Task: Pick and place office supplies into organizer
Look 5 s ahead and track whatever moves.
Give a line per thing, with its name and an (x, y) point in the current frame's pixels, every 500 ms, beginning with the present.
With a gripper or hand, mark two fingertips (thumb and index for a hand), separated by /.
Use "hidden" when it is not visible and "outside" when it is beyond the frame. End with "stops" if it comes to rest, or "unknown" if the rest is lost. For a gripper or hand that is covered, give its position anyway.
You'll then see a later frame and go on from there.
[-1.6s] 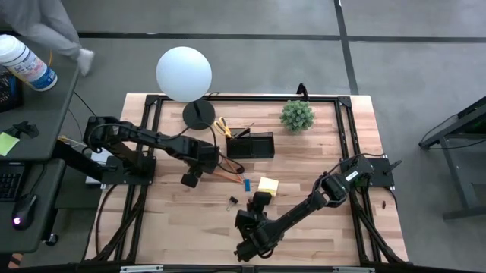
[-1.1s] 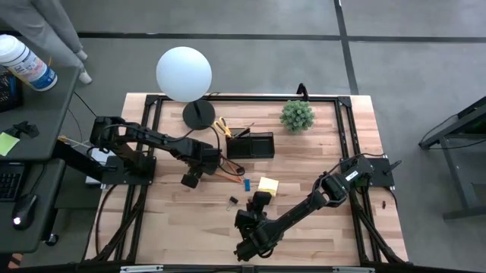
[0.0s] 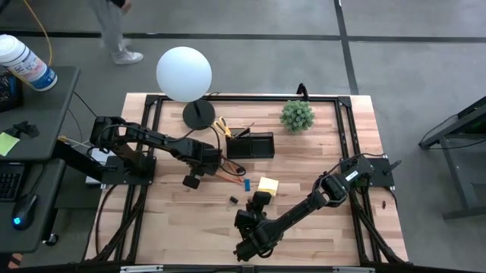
orange pencil: (224, 176) (224, 175) (224, 172) (225, 165) (226, 156) (231, 140) (233, 133) (233, 132) (234, 132) (234, 135) (234, 137)
hand on the right: (130, 7)/(125, 13) outside outside outside outside outside outside outside (196, 10)/(199, 12) (145, 34)/(151, 38) (112, 47)/(117, 49)
robot's left gripper: (203, 170)/(203, 170) (201, 167)/(201, 167) (198, 164)/(198, 164) (198, 156)/(198, 156) (202, 150)/(202, 150) (204, 132)/(204, 132) (211, 113)/(211, 113) (208, 104)/(208, 104) (209, 110)/(209, 110) (214, 115)/(214, 115) (219, 120)/(218, 121)
robot's right gripper: (247, 203)/(249, 200) (248, 203)/(249, 200) (254, 207)/(256, 204) stops

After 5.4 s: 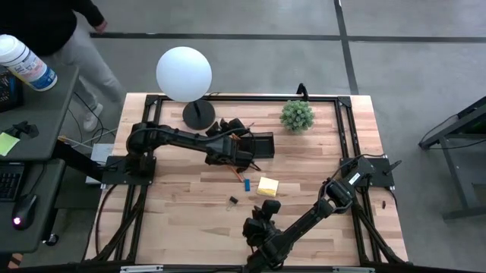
hand on the right: (96, 31)/(101, 33) (96, 40)/(101, 42) (98, 43)/(103, 45) (99, 43)/(104, 45) (99, 42)/(104, 45) (99, 42)/(104, 44) (99, 42)/(103, 44) (98, 42)/(103, 45) (91, 42)/(97, 46) (85, 42)/(92, 47) outside
robot's left gripper: (221, 118)/(217, 121) (217, 117)/(212, 121) (204, 124)/(206, 130) (198, 140)/(199, 143) (204, 160)/(203, 162) (211, 161)/(210, 163) (209, 151)/(207, 152) (213, 147)/(213, 147) (214, 151)/(214, 151) stops

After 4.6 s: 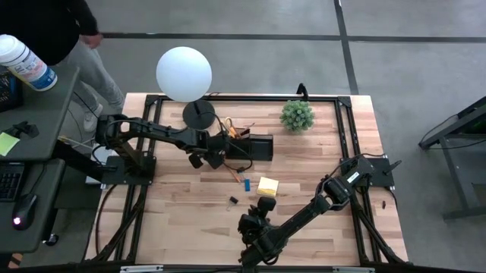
hand on the right: (84, 42)/(90, 48) outside outside outside outside outside (4, 29)/(11, 34) (8, 29)/(14, 35) (8, 30)/(15, 36) (6, 28)/(14, 34) (26, 23)/(33, 30)
robot's left gripper: (218, 150)/(215, 152) (217, 147)/(216, 148) (217, 147)/(217, 149) (215, 143)/(213, 147) (211, 149)/(209, 152) (207, 149)/(206, 152) (213, 146)/(213, 148) (213, 147)/(212, 149) (208, 152)/(208, 154) stops

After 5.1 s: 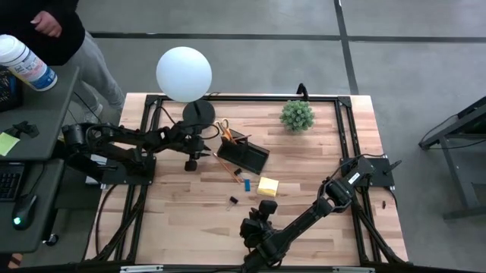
orange pencil: (227, 168) (227, 168) (227, 168) (226, 170) (225, 171) (228, 171) (230, 171) (230, 171) (230, 172) (230, 175) (234, 182)
hand on the right: (31, 22)/(37, 30) (37, 23)/(42, 30) (38, 23)/(43, 30) (29, 24)/(34, 31) (20, 25)/(27, 32) (18, 25)/(25, 32) (25, 26)/(32, 32) (37, 23)/(44, 29) (33, 24)/(39, 30) (0, 28)/(4, 33) outside
robot's left gripper: (210, 151)/(210, 155) (211, 151)/(211, 157) (213, 150)/(212, 156) (215, 151)/(214, 157) (214, 153)/(213, 159) (213, 158)/(213, 159) (212, 160)/(212, 161) (213, 157)/(212, 162) (214, 160)/(213, 165) (215, 163)/(214, 168) (218, 168)/(216, 174)

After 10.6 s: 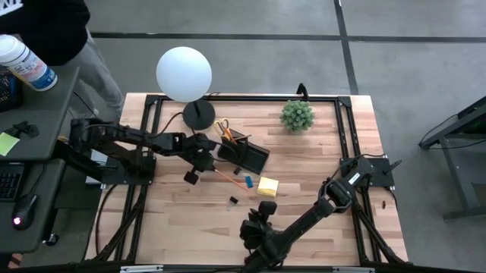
orange pencil: (232, 180) (232, 178) (232, 173) (230, 158) (226, 137) (226, 134) (226, 130) (229, 131) (233, 135) (235, 138) (235, 140)
robot's left gripper: (214, 170)/(214, 170) (214, 169)/(214, 169) (214, 166)/(214, 166) (212, 152)/(211, 152) (201, 130)/(201, 130) (196, 121)/(196, 121) (199, 117)/(199, 117) (202, 116)/(202, 116) (214, 124)/(214, 124) (222, 129)/(222, 129) (224, 122)/(221, 125)
robot's right gripper: (250, 213)/(251, 209) (252, 214)/(254, 211) (254, 216)/(256, 213) (256, 221)/(258, 217) stops

